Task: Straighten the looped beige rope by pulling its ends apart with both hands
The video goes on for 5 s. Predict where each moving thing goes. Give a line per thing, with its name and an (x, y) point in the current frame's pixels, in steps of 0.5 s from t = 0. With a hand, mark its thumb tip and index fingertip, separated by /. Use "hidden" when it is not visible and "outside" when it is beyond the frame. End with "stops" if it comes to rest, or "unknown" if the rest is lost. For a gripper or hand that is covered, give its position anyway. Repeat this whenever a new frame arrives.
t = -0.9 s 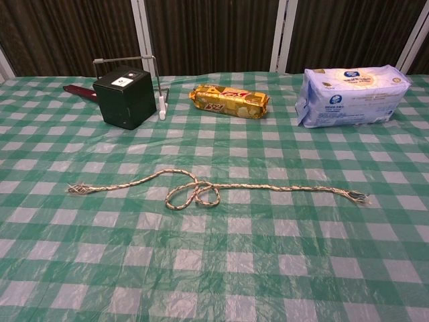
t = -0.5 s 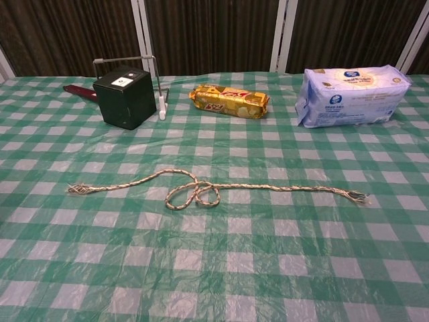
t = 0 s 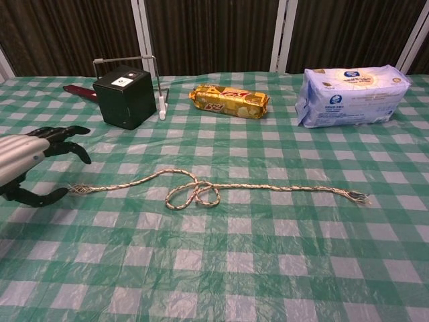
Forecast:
left robot hand: (66, 191)/(89, 162) (81, 192)/(93, 178) (82, 192)/(88, 185) (81, 193)/(85, 187) (78, 194)/(81, 188) (74, 187)/(75, 182) (69, 184)/(71, 179) (68, 186)/(69, 182) (64, 185)/(65, 180) (43, 169)/(44, 164) (27, 155)/(28, 150)
right robot hand: outside outside outside outside (428, 177)/(391, 125) (356, 194)/(331, 161) (332, 200)/(318, 180) (340, 195)/(335, 187) (349, 192)/(349, 187) (373, 169)/(376, 163) (403, 151)/(407, 144)

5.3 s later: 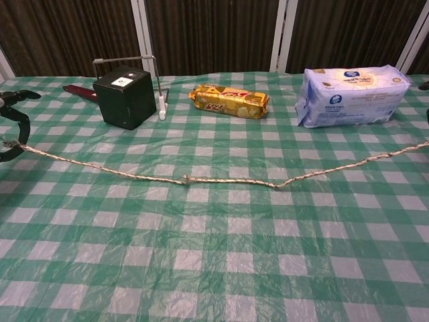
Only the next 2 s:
beige braided rope: (226, 179) (239, 160) (245, 165) (244, 180) (245, 179)
left robot hand: (21, 149)/(23, 144) (20, 151)/(20, 145) (26, 160)/(26, 155) (33, 173)/(39, 158) (28, 176)/(54, 131)

